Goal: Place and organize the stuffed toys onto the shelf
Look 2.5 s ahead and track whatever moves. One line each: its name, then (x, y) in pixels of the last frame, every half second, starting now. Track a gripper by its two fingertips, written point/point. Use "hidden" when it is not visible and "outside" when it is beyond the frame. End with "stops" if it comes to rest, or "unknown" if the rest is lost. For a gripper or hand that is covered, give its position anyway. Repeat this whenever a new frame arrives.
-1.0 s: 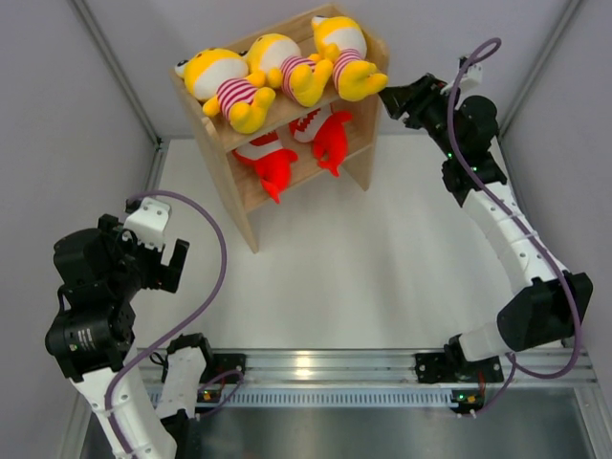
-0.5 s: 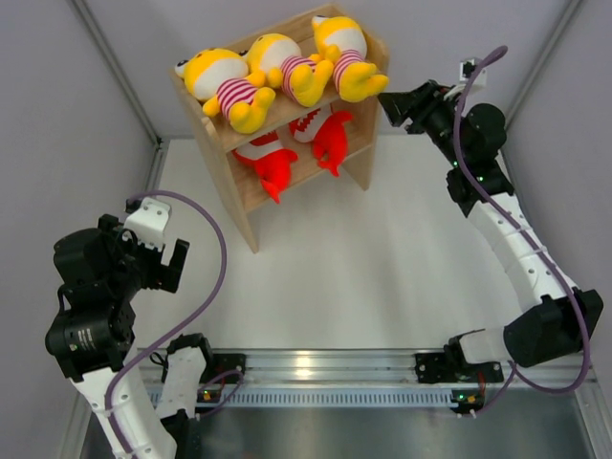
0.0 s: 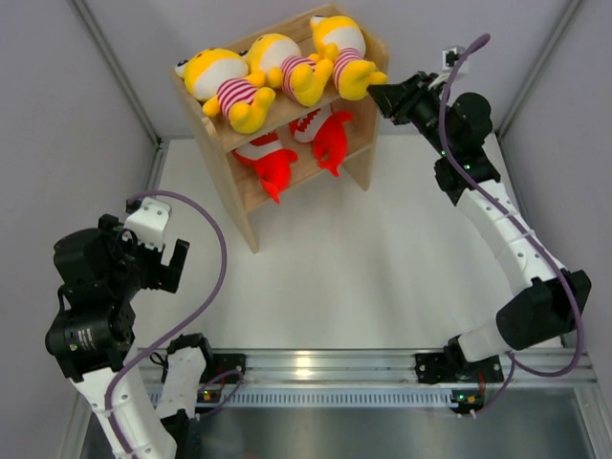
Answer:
yellow plush toy with striped shirt: (346, 56) (336, 42) stops
robot's left gripper: (133, 242)/(179, 257) (134, 243)/(179, 258) (134, 243)/(179, 258) (137, 251)/(181, 265) (140, 280)/(180, 288) (147, 279)/(186, 283)
robot's right gripper: (370, 86)/(375, 86) (366, 50)/(368, 49) (358, 66)/(378, 53) (386, 80)/(425, 61) (447, 168)/(484, 179) (456, 187)/(491, 203)

